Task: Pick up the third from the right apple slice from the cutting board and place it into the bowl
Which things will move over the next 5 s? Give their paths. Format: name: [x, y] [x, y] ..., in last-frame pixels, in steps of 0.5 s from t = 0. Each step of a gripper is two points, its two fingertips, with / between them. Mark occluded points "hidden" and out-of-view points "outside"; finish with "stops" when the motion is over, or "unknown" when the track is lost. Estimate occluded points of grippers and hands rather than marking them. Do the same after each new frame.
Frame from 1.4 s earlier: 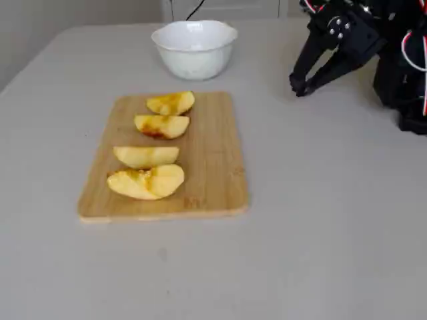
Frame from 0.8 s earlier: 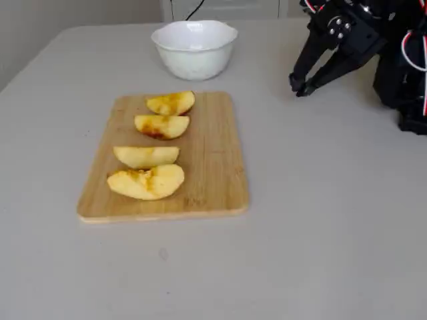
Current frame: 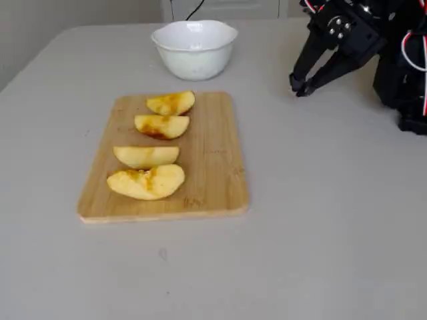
pale apple slice with red skin: [146, 157] [146, 157] [146, 157] [146, 157] [146, 157] [146, 157] [146, 157] [146, 157] [145, 157] [154, 151] [153, 129]
black robot gripper: [295, 91]/[300, 95] [295, 92]/[300, 97] [296, 94]/[301, 98] [284, 90]/[293, 94] [225, 65]/[252, 64] [156, 81]/[202, 70] [133, 150]/[180, 123] [136, 169]/[178, 141] [130, 171]/[165, 149] [138, 164]/[159, 146] [133, 139]/[159, 125]

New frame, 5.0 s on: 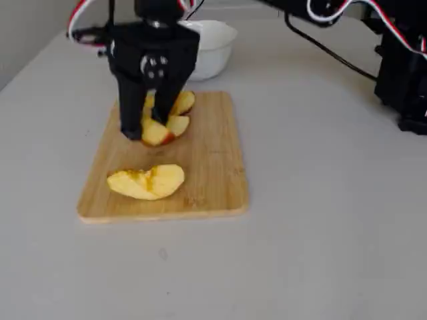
pale apple slice with red skin: [153, 129] hidden hidden hidden [189, 20] hidden hidden hidden hidden hidden hidden
black robot gripper: [133, 139]/[159, 125] outside outside outside [180, 22]/[200, 27] outside outside outside [276, 29]/[280, 34] [277, 67]/[281, 72] [278, 82]/[282, 87]

